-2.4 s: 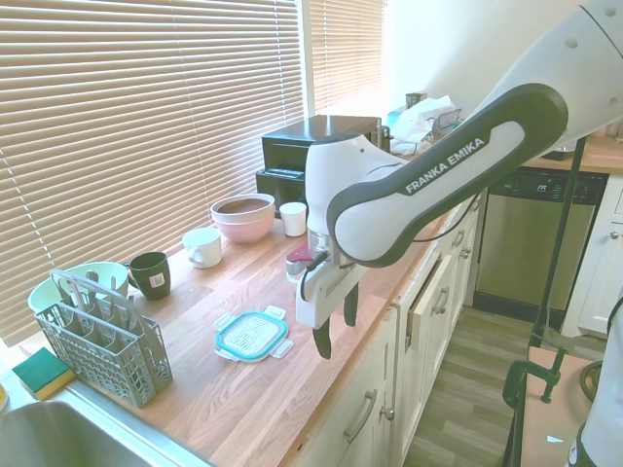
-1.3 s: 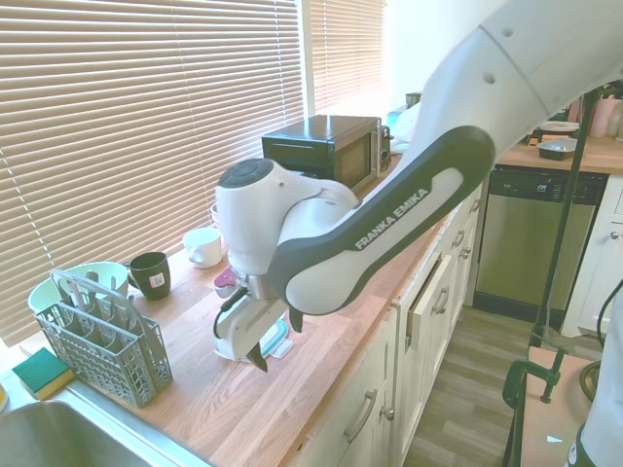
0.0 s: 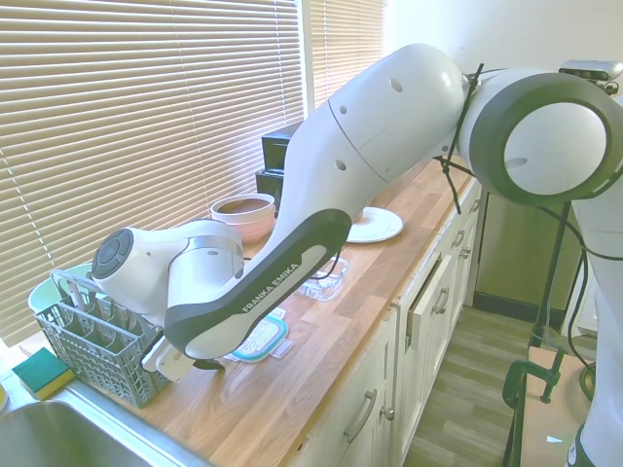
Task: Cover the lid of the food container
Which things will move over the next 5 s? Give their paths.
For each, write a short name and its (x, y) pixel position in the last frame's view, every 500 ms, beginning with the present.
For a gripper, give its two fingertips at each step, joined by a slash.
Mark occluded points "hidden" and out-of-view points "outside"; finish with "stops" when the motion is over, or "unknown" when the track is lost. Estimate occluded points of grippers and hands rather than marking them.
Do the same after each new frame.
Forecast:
clear lid with blue rim: (252, 336) (258, 331) (263, 326) (269, 322) (269, 321) (270, 321) (271, 320) (271, 321) (273, 318) (275, 313) (275, 310)
gripper: (245, 326)/(219, 361) (254, 321)/(228, 356) (263, 313)/(240, 348) (266, 305)/(245, 340) (271, 305)/(251, 340) (271, 305)/(251, 341) (269, 304)/(251, 341) (269, 304)/(251, 340) (270, 307)/(255, 338) (268, 316)/(261, 332) (263, 323)/(262, 325)

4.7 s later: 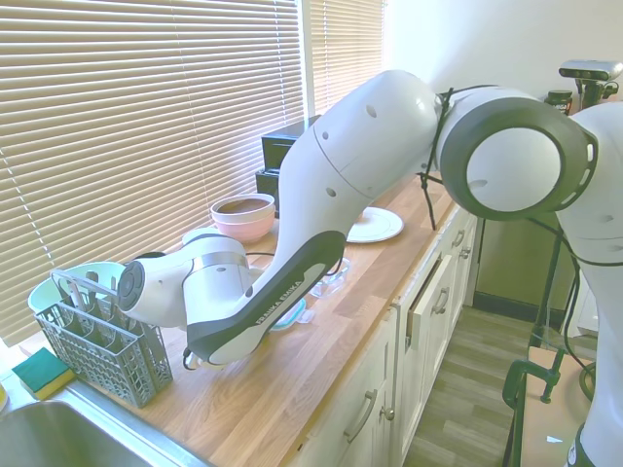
clear lid with blue rim: (275, 310) (273, 310) (269, 306) (279, 296) (285, 281) (289, 272) (292, 272) (296, 264) (296, 256) stops
gripper: (266, 321)/(263, 328) (257, 322)/(257, 322) (250, 306)/(250, 306) (267, 280)/(267, 280) (278, 249)/(278, 249) (287, 243)/(287, 243) (289, 246)/(289, 246) (294, 237)/(294, 237) (293, 231)/(293, 231) (291, 227)/(291, 227) (295, 221)/(295, 221)

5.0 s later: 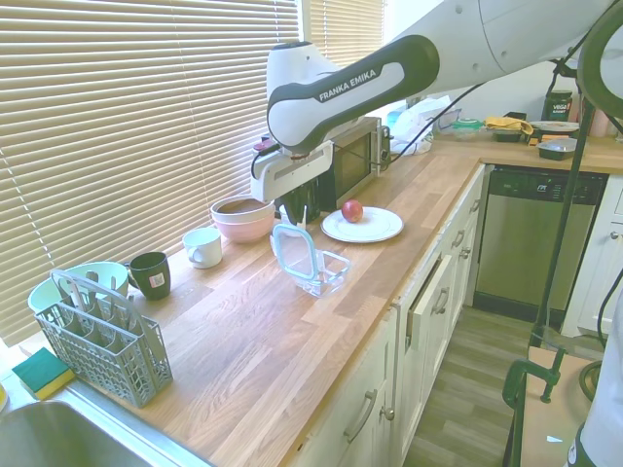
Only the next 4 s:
clear lid with blue rim: (294, 252) (300, 252) (308, 253) (318, 259) (320, 263) (317, 264) (309, 267) (302, 270) (297, 271)
clear glass food container: (320, 272) (317, 273) (316, 273) (317, 274) (319, 274) (316, 275) (309, 277) (302, 280) (298, 281)
gripper: (295, 221)/(295, 221) (313, 222)/(313, 222) (328, 227)/(328, 227) (345, 240)/(345, 240) (345, 247)/(345, 247) (341, 248)/(340, 248) (337, 252)/(329, 255) (338, 252)/(324, 258) (341, 241)/(320, 250)

